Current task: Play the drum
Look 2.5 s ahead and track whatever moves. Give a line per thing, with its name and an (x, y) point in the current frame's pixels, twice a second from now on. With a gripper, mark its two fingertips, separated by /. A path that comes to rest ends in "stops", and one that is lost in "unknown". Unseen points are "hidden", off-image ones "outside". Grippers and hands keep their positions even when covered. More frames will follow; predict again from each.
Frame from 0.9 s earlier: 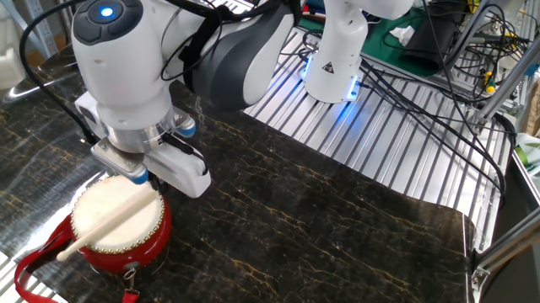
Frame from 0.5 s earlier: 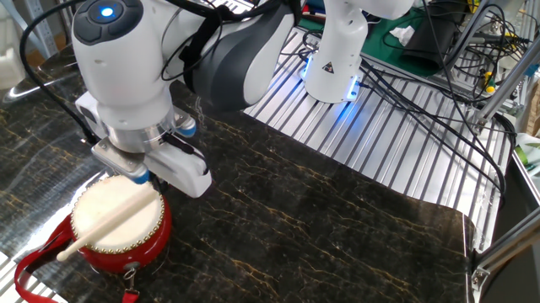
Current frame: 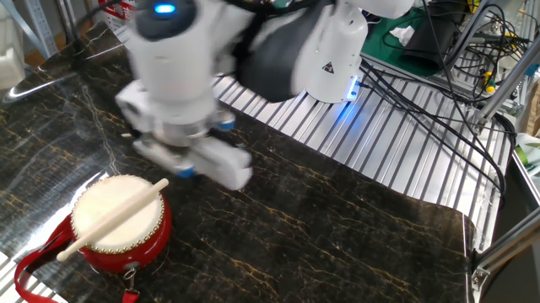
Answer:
gripper: (187, 184)/(187, 184) (209, 180)/(209, 180) stops

